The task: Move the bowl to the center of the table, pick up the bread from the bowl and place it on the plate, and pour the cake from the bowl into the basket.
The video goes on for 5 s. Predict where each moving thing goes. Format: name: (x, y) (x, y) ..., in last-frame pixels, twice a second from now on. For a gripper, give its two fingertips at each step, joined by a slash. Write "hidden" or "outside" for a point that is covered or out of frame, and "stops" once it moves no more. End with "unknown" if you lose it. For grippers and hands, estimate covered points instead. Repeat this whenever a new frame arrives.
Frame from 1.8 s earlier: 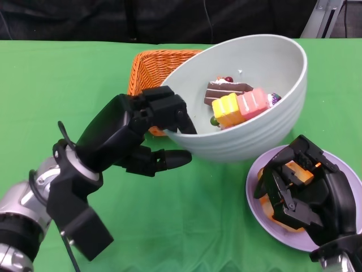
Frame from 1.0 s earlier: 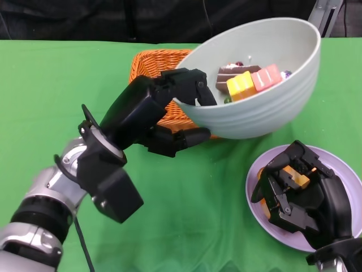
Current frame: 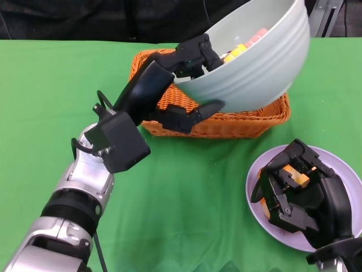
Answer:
large pale blue bowl: (249, 50) (249, 52) (249, 54) (244, 57) (235, 60) (231, 61) (237, 53) (245, 43) (243, 35) (234, 27) (229, 19)
brown chocolate cake slice: (231, 59) hidden hidden hidden hidden hidden hidden hidden hidden (233, 107) (233, 107)
yellow striped cake slice: (237, 57) hidden hidden hidden hidden hidden hidden hidden hidden (205, 95) (205, 95)
pink striped cake slice: (257, 41) hidden hidden hidden hidden hidden hidden hidden hidden (213, 81) (213, 81)
left gripper: (224, 103)/(226, 69) (227, 93)/(224, 59) (230, 84)/(223, 50) (225, 75)/(214, 46) (214, 73)/(201, 49) (213, 73)/(200, 50) (218, 62)/(205, 40) (222, 45)/(210, 26) (219, 28)/(205, 16) (212, 14)/(196, 9) (214, 10)/(194, 4)
right gripper: (253, 202)/(262, 175) (251, 203)/(261, 176) (250, 205)/(259, 177) (249, 206)/(258, 178) (245, 207)/(254, 179) (245, 206)/(254, 179) (244, 209)/(252, 181) stops

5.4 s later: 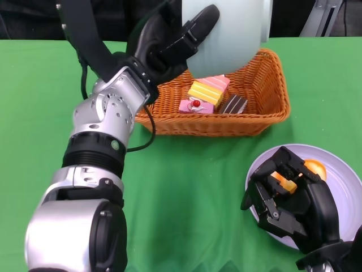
large pale blue bowl: (226, 12) (214, 6) (194, 3) (176, 7) (162, 35) (148, 76) (134, 107) (140, 159) (144, 192) (144, 198) (143, 196)
left gripper: (216, 8)/(193, 1) (208, 2)/(178, 0) (187, 7)/(159, 0) (161, 46)/(145, 15) (139, 99)/(133, 70) (127, 152)/(127, 136) (120, 184)/(127, 176) (118, 229)/(124, 224) (117, 257)/(123, 253) (118, 263)/(126, 257) (118, 263)/(131, 253)
right gripper: (243, 209)/(251, 181) (242, 203)/(251, 176) (246, 200)/(255, 172) (248, 198)/(258, 170) (252, 193)/(262, 164) (254, 189)/(265, 159) (257, 187)/(268, 156) stops

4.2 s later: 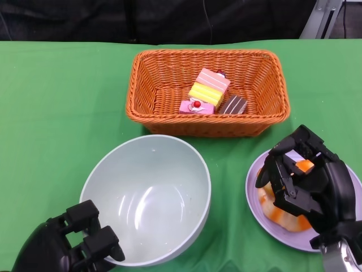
large pale blue bowl: (145, 200) (144, 197) (142, 195) (145, 191) (158, 189) (164, 189) stops
left gripper: (117, 264)/(123, 260) (118, 263)/(128, 255) (119, 263)/(133, 251) (119, 265)/(139, 231) (119, 269)/(136, 198) (111, 252)/(117, 164) (105, 222)/(102, 145) (106, 192)/(97, 138) (106, 161)/(92, 131) (113, 164)/(99, 144) (125, 189)/(115, 169)
right gripper: (257, 187)/(270, 155) (258, 188)/(270, 156) (259, 188)/(271, 157) (259, 189)/(270, 157) (258, 190)/(269, 158) (257, 190)/(269, 159) (258, 191)/(269, 160) (260, 191)/(270, 163) (261, 192)/(271, 166) (262, 194)/(271, 168) (262, 196)/(271, 168)

